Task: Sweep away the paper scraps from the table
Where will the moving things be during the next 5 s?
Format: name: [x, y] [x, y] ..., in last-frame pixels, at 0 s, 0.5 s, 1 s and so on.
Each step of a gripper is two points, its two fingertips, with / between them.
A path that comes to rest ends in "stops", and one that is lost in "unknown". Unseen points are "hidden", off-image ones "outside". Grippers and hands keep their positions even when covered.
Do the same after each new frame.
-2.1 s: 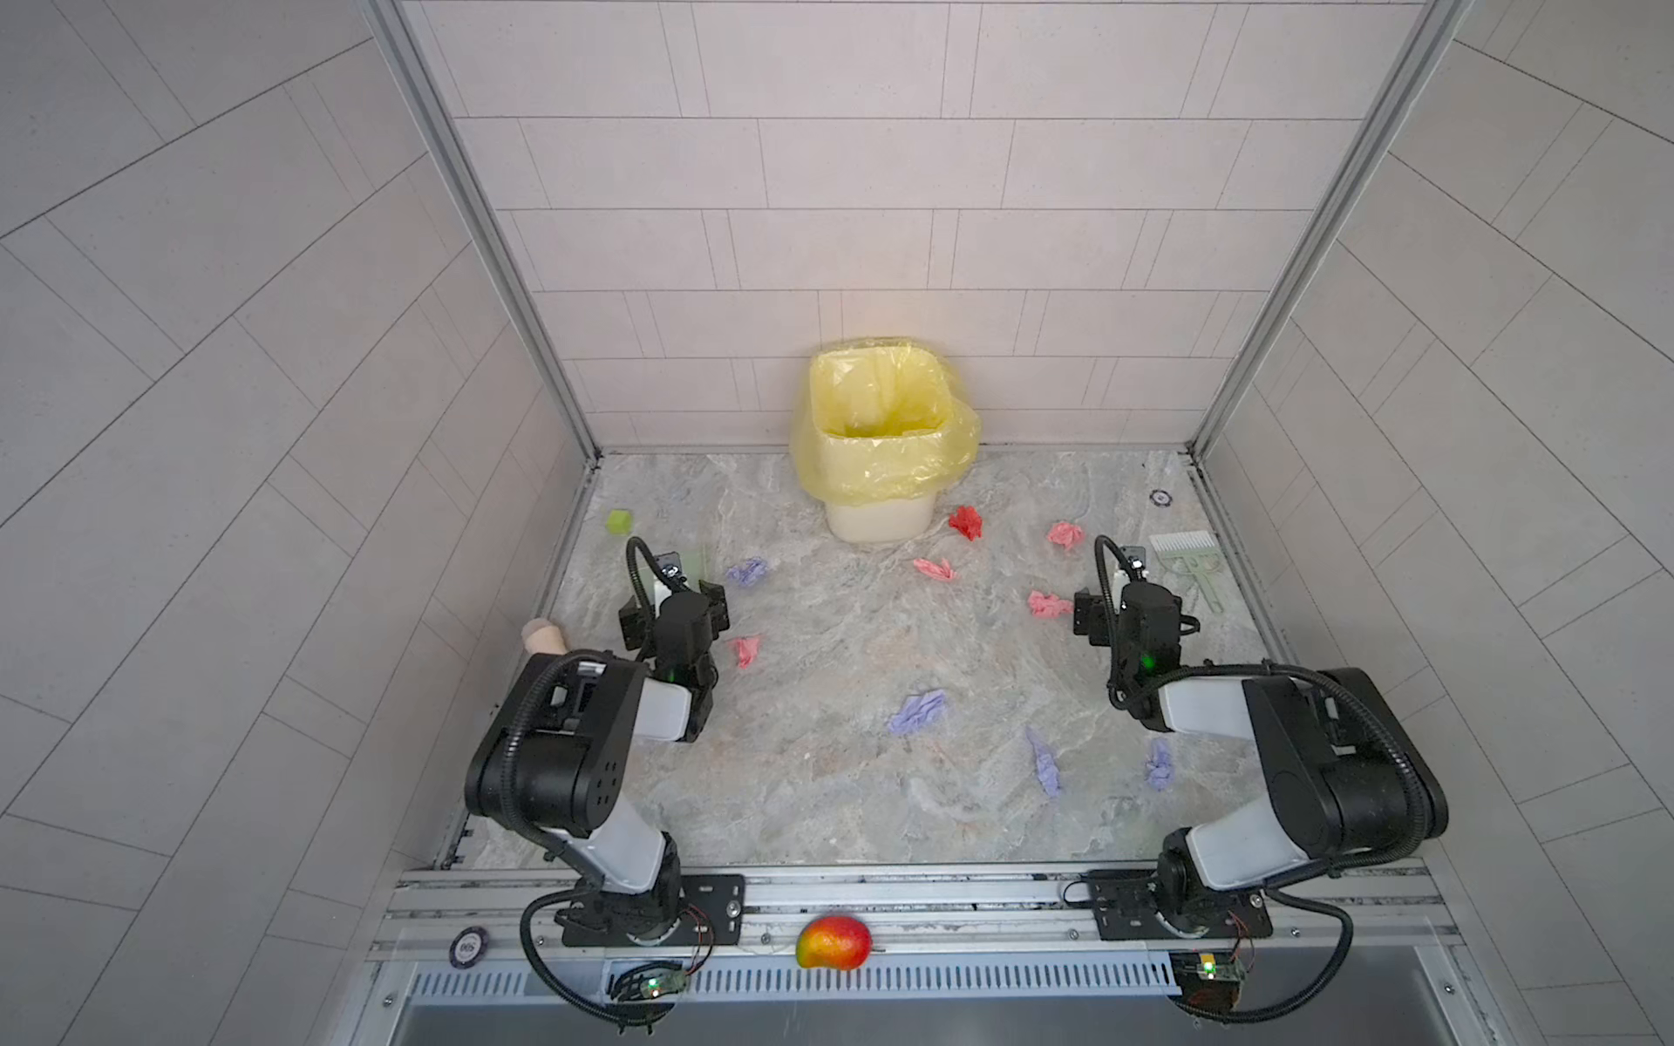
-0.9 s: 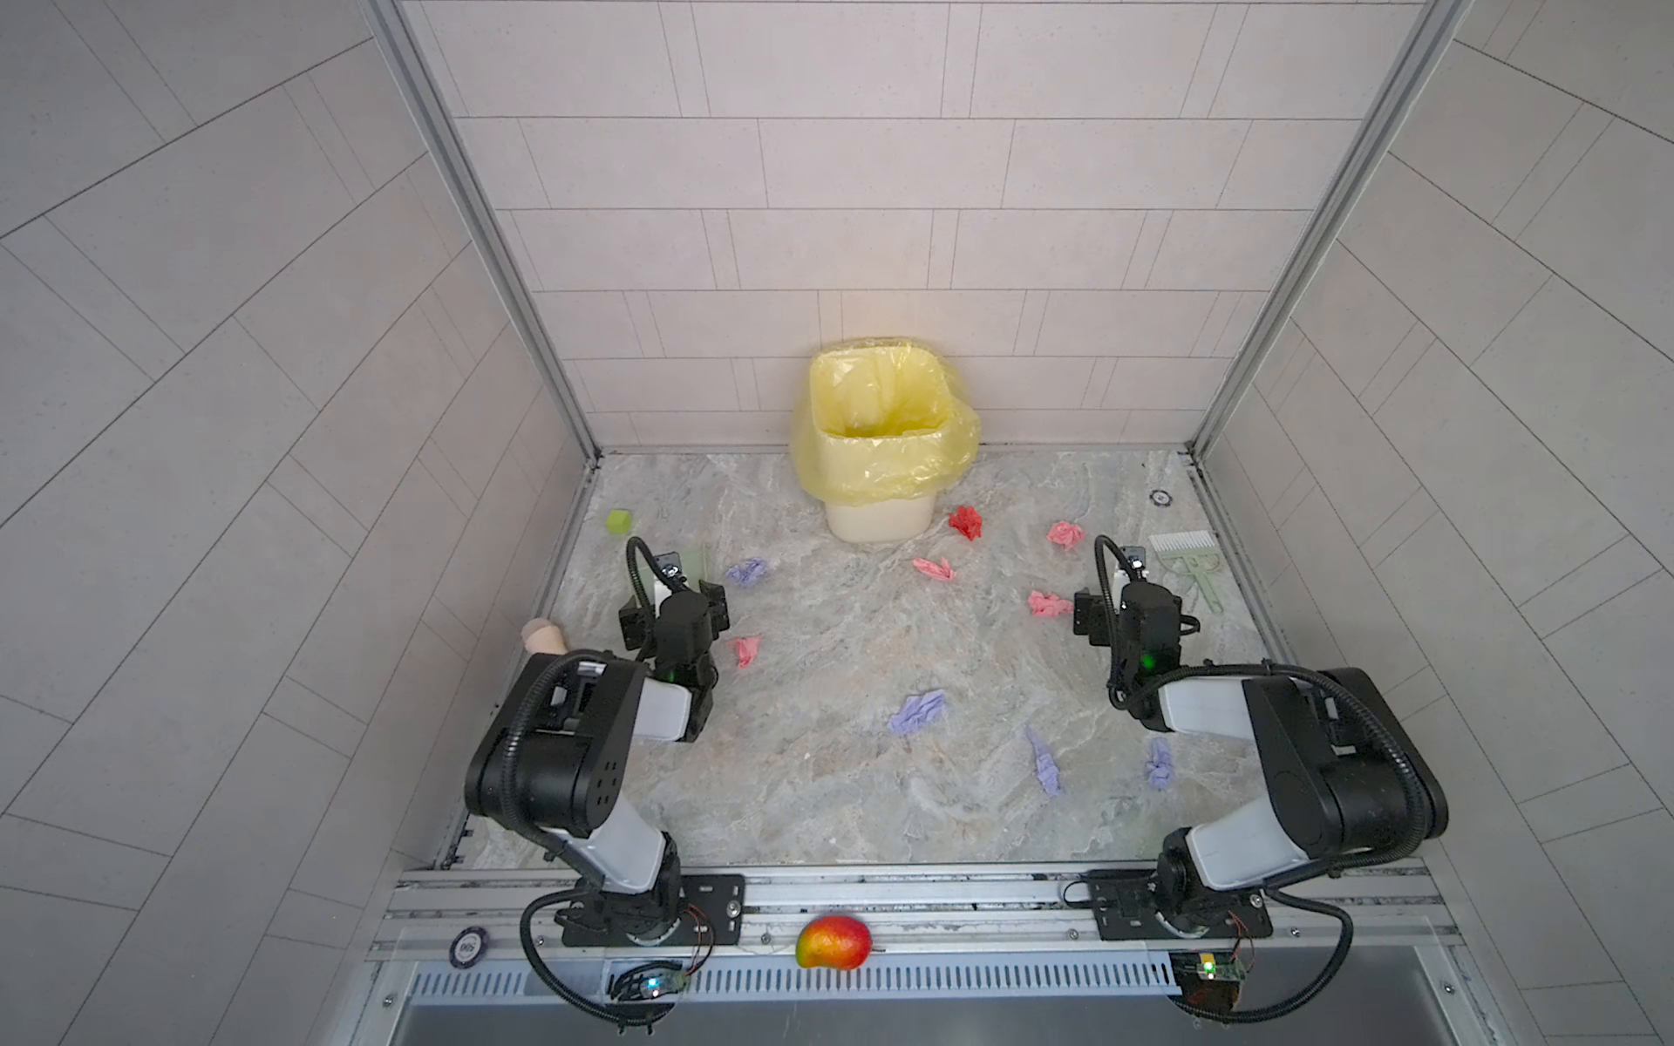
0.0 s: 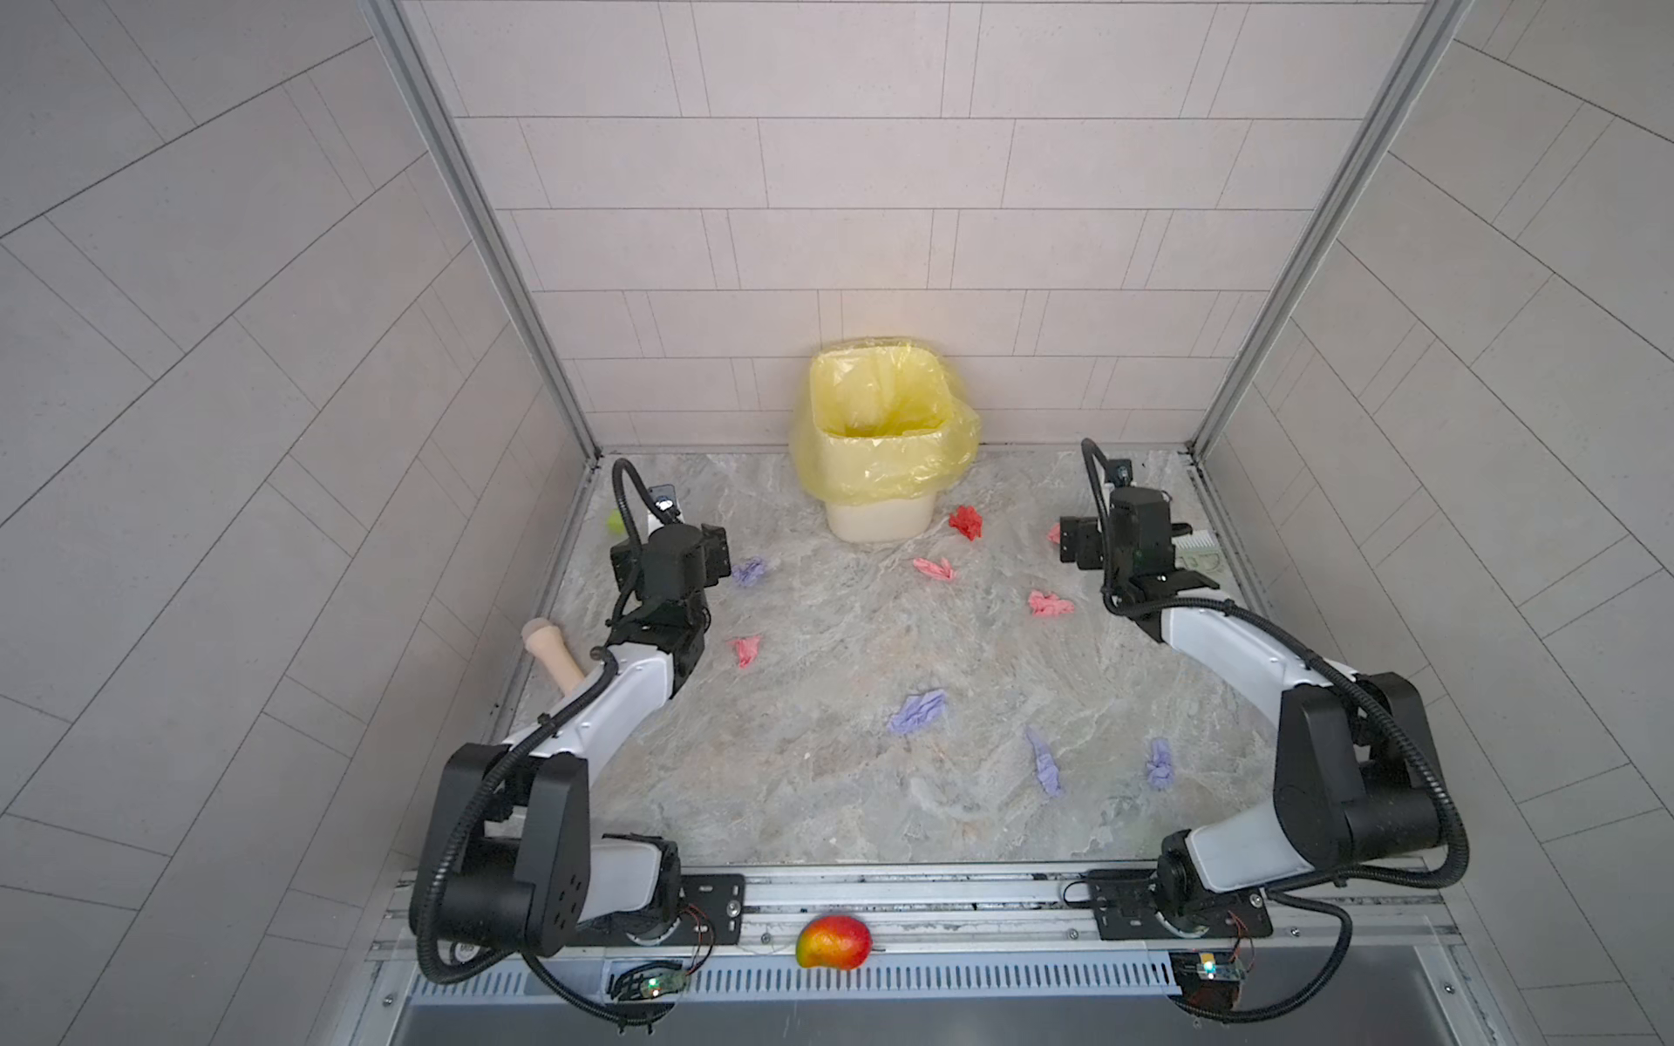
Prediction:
trash bin with yellow liner: [884, 439] [884, 439] [884, 439] [865, 439] [842, 447] [842, 447] [842, 447] [842, 447] [834, 445] [821, 442] [798, 438]
left gripper: [664, 573]/[696, 573] [691, 560]/[722, 560] [693, 552]/[725, 552] [699, 525]/[731, 525] [718, 461]/[754, 461] [736, 425]/[780, 422] [740, 430]/[783, 426] [745, 435]/[783, 430] [747, 437]/[769, 432] [740, 437]/[756, 433] [723, 437]/[733, 434]
right gripper: [1083, 557]/[1114, 557] [991, 429]/[989, 405] [918, 431]/[910, 411] [899, 433]/[888, 414] [887, 431]/[873, 408] [939, 421]/[920, 392] [989, 488]/[969, 457] [1035, 547]/[1014, 513] [1043, 548]/[1022, 513] stops

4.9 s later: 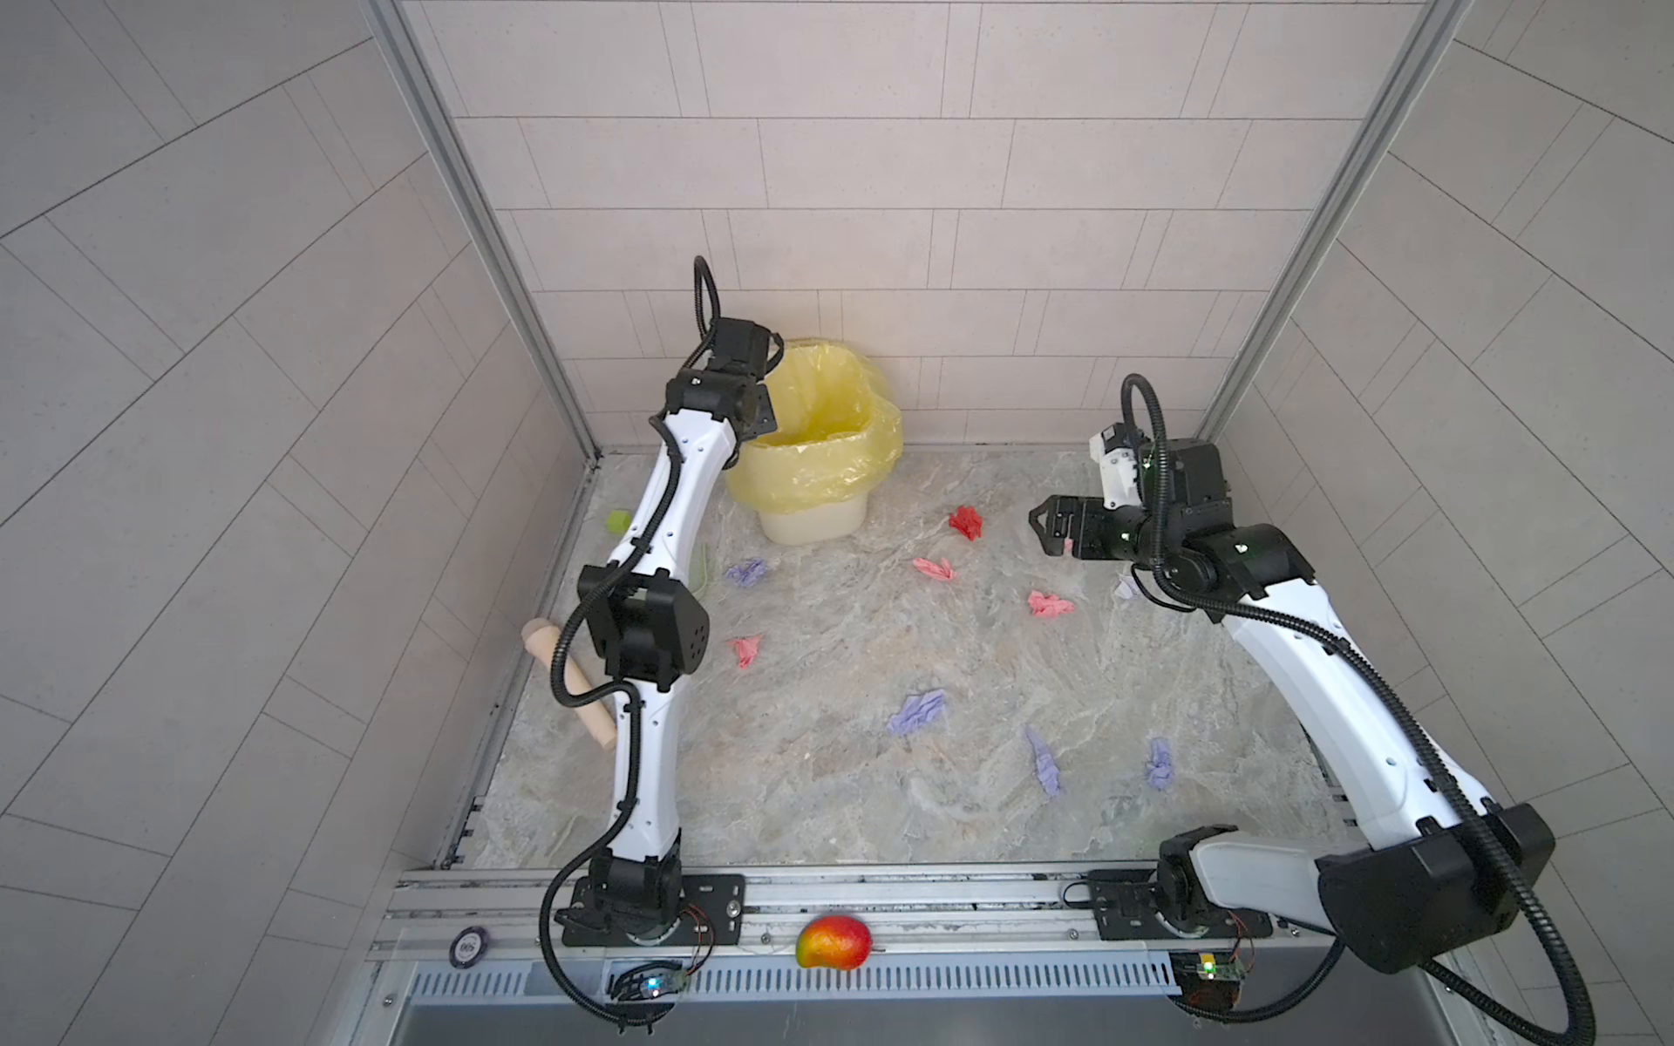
trash bin with yellow liner: [811, 439] [766, 437] stops
left gripper: [735, 437]/[745, 434] [691, 437]/[707, 433] [672, 437]/[701, 431] [730, 471]/[766, 471] [798, 554]/[834, 557] [809, 551]/[845, 554] [816, 550]/[851, 552] stops
right gripper: [1049, 552]/[1028, 515] [1053, 551]/[1033, 515] [1064, 549]/[1046, 515] [1140, 552]/[1151, 526] [1164, 554]/[1198, 557] [1174, 561]/[1212, 570] [1172, 566]/[1213, 576] [1167, 576]/[1212, 587] [1171, 584]/[1210, 591] [1181, 589]/[1205, 593] [1187, 591]/[1201, 594]

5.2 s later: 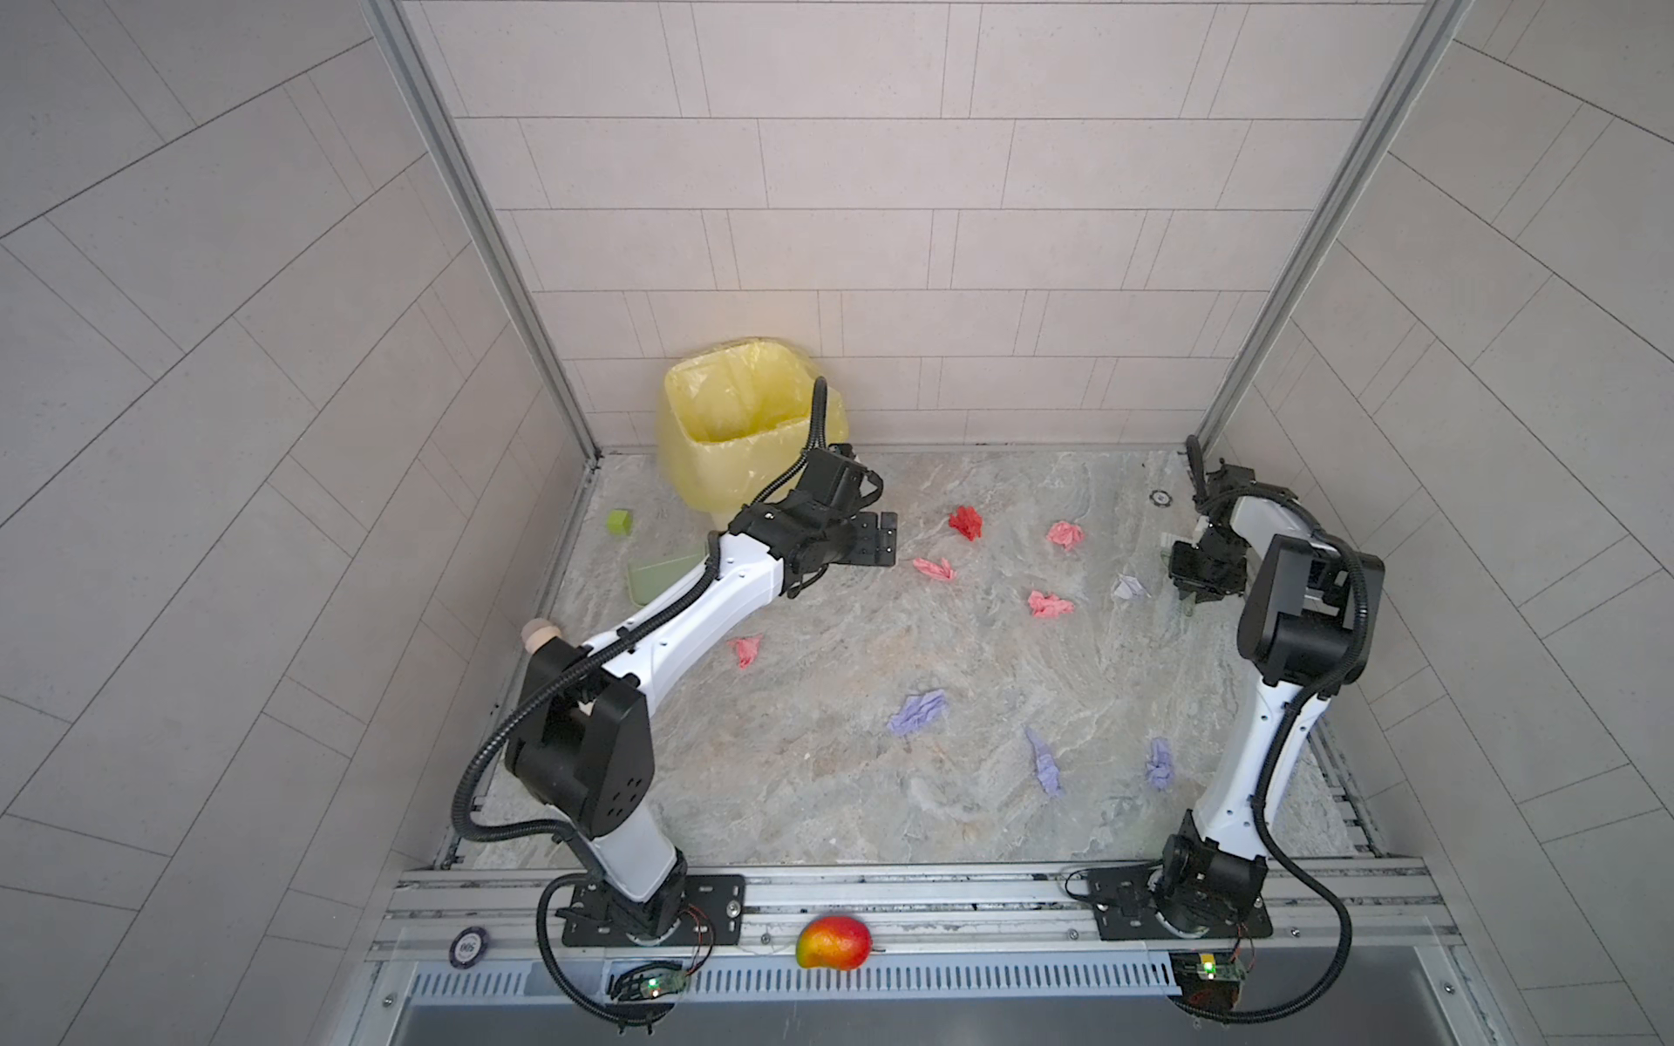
green hand brush with white bristles: [1190, 560] [1195, 541] [1099, 504] [1016, 491] [974, 491] [960, 490] [940, 493] [922, 462] [911, 418] [905, 395] [905, 392]
left gripper: [829, 549]/[863, 552] [837, 549]/[871, 552] [898, 505]/[925, 521] [929, 473]/[958, 496] [930, 464]/[964, 486] [936, 477]/[960, 490] [931, 489]/[941, 494] [913, 459]/[921, 465] [899, 419]/[906, 424] [893, 398]/[901, 403] [895, 395]/[902, 400]
right gripper: [1188, 591]/[1201, 594] [1195, 575]/[1206, 575] [1103, 545]/[1111, 541] [1023, 536]/[1031, 530] [984, 540]/[992, 532] [973, 541]/[982, 524] [969, 544]/[980, 514] [970, 518]/[975, 488] [970, 482]/[966, 455] [967, 458]/[964, 439] [962, 448]/[965, 438]

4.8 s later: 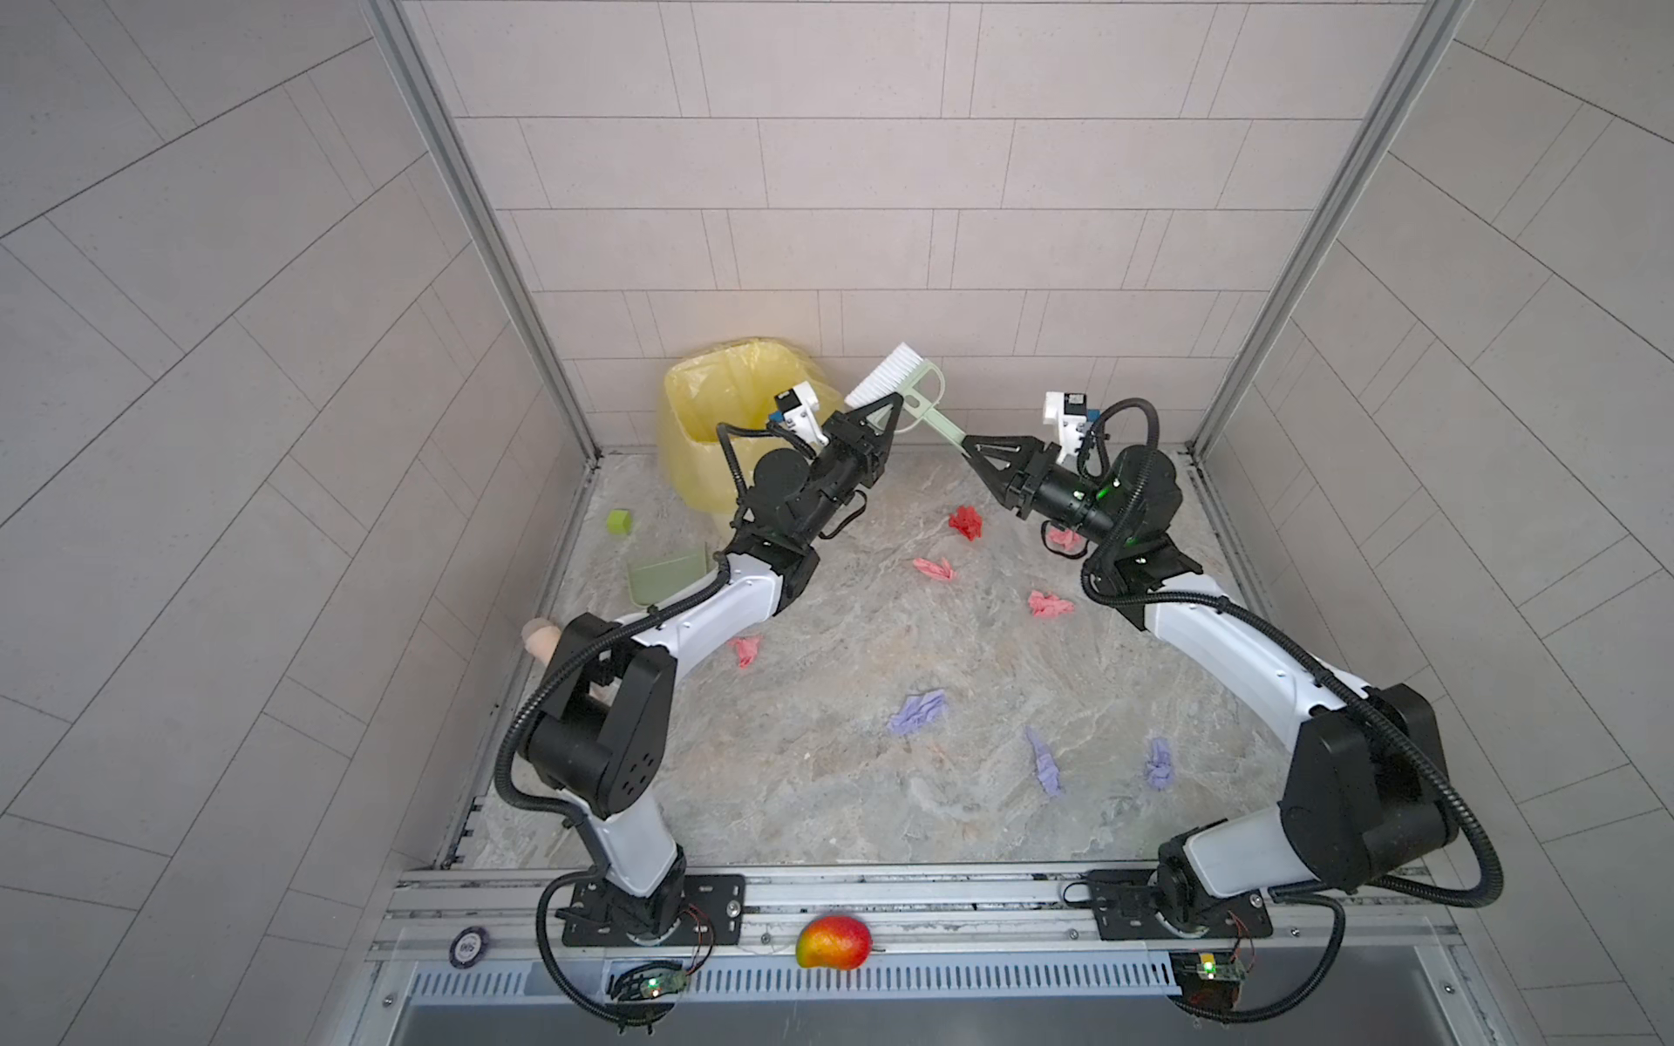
green hand brush with white bristles: [905, 392] [905, 392] [908, 397] [958, 422] [1001, 452] [1012, 489] [1023, 494] stops
left gripper: [895, 395]/[902, 400] [895, 395]/[902, 400] [892, 387]/[905, 413] [828, 447]/[853, 469] [745, 524]/[777, 538] [675, 609]/[711, 615] [659, 620]/[698, 622] [651, 620]/[691, 620] [654, 617]/[691, 617] [665, 617]/[682, 617] [670, 616]/[680, 616]
right gripper: [963, 450]/[965, 439] [960, 445]/[965, 437] [960, 445]/[965, 437] [1006, 461]/[1011, 453] [1047, 485]/[1052, 477] [1064, 515]/[1067, 507] stops

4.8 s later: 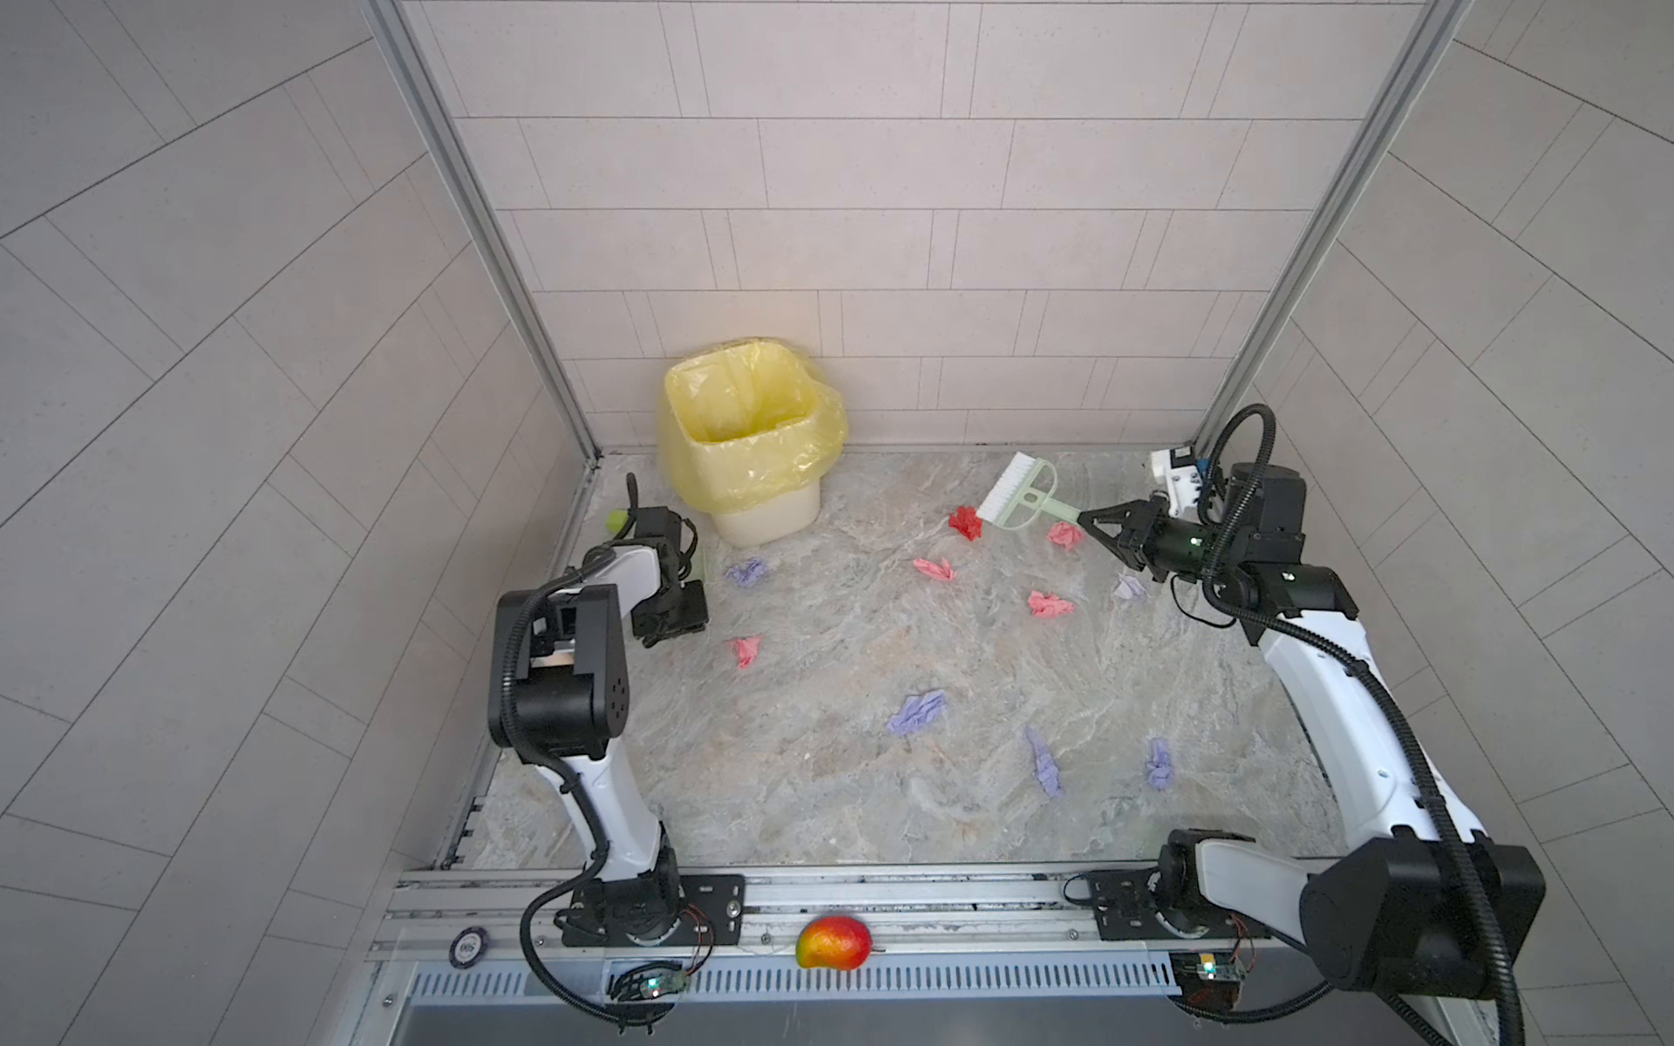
green hand brush with white bristles: [1025, 494] [1027, 496] [1028, 505] [1036, 539] [1051, 583] [1076, 647] [1097, 703] [1100, 730] [1095, 740] stops
light green dustpan: hidden hidden hidden [685, 575] [813, 620] [905, 685] [979, 740] [984, 751] [989, 759] stops
left gripper: [670, 617]/[680, 617] [670, 615]/[680, 615] [657, 612]/[667, 612] [672, 617]/[683, 620] [782, 651]/[790, 659] [866, 695]/[870, 704] [935, 732]/[935, 742] [940, 741]/[940, 752] [945, 748]/[945, 759] stops
right gripper: [1075, 520]/[1078, 513] [1075, 522]/[1078, 515] [1075, 528]/[1078, 520] [1083, 557]/[1085, 549] [1093, 594]/[1096, 586] [1114, 650]/[1115, 641] [1130, 700]/[1130, 689] [1128, 719]/[1128, 709] [1121, 725]/[1121, 715] stops

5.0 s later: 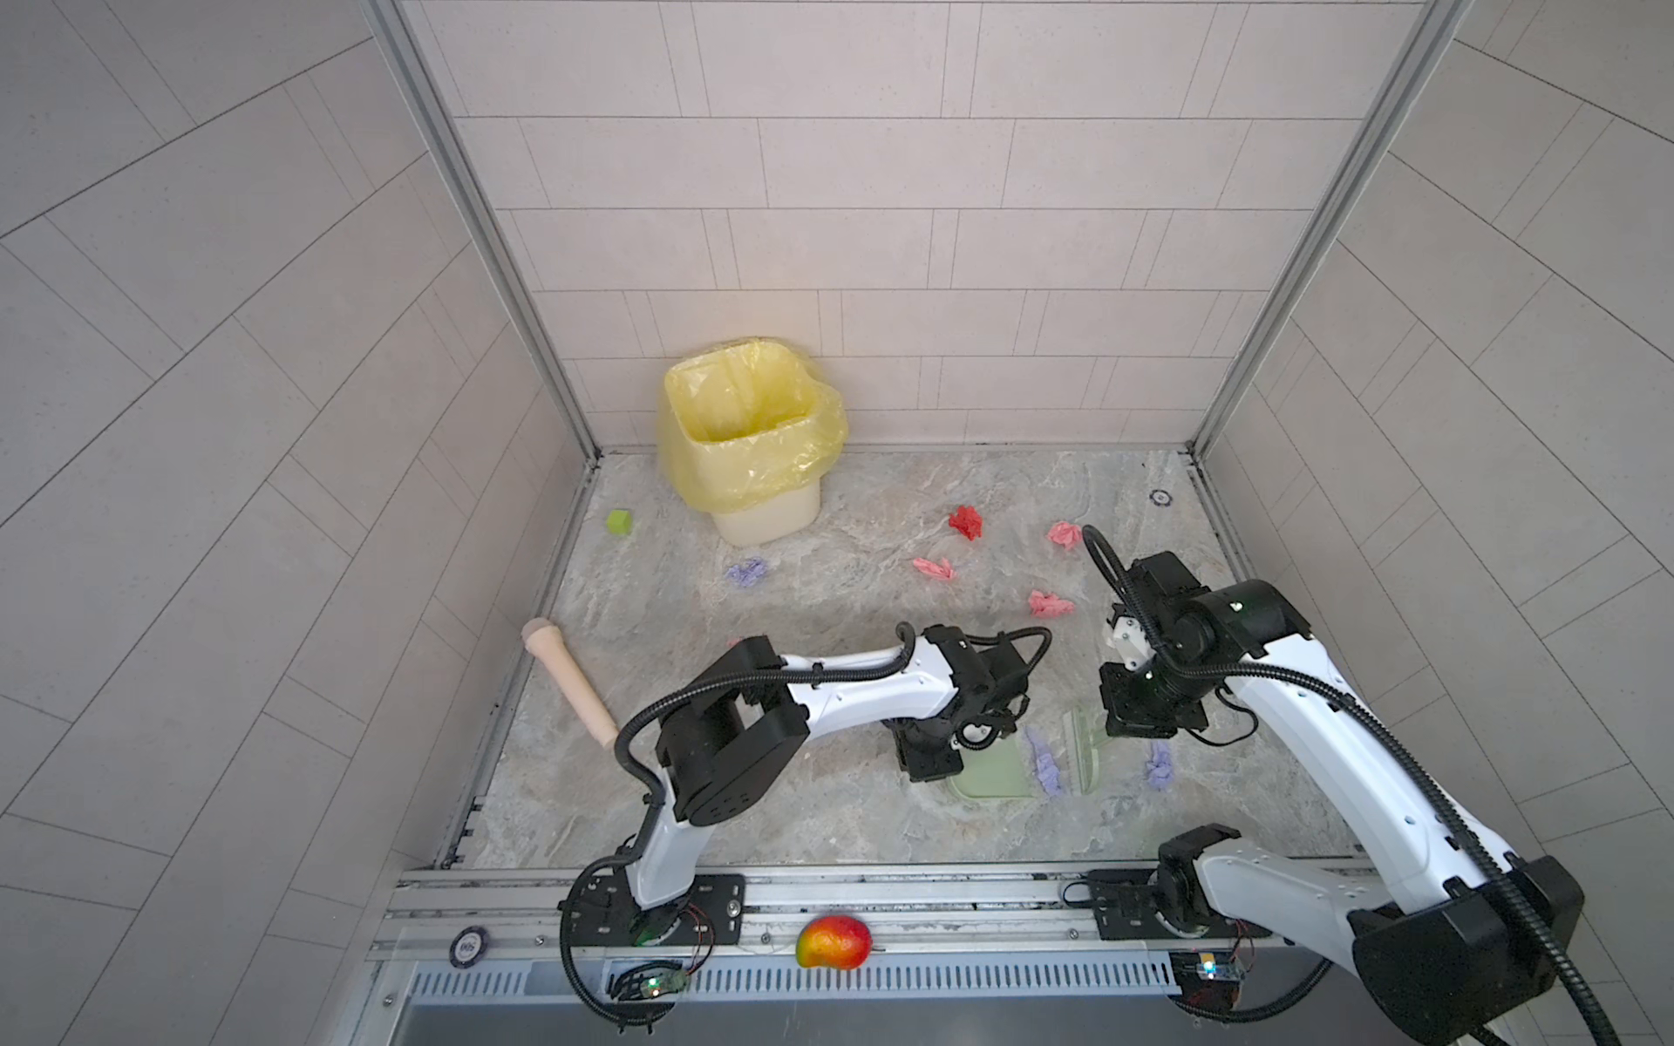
green hand brush with white bristles: [1085, 745] [1070, 740] [1056, 726] [1038, 715] [1019, 706] [1010, 705] [1052, 679] [1064, 654] [1051, 640] stops
light green dustpan: [989, 766] [991, 766] [991, 766] [991, 766] [991, 766] [991, 766] [990, 749] [964, 662] [863, 523] [756, 435] [717, 391]
purple paper scrap: [1046, 766] [1041, 764] [1004, 756] [985, 754] [984, 757] [981, 761] [984, 744] [956, 670] [856, 544] [774, 476] hidden
left gripper: [944, 756]/[944, 766] [947, 756]/[947, 766] [947, 756]/[947, 766] [947, 756]/[947, 766] [947, 756]/[947, 766] [947, 756]/[947, 766] [943, 744]/[945, 754] [916, 675]/[920, 685] [822, 553]/[829, 560] [732, 469]/[742, 474] [710, 427]/[720, 431]
right gripper: [1109, 727]/[1109, 717] [1096, 724]/[1096, 714] [1082, 712]/[1082, 701] [1067, 701]/[1067, 691] [1051, 693]/[1051, 682] [1044, 692]/[1044, 682] [1083, 676]/[1083, 666] [1099, 658]/[1099, 648] [1092, 647]/[1092, 636] [1084, 640]/[1084, 629] [1081, 638]/[1081, 627]

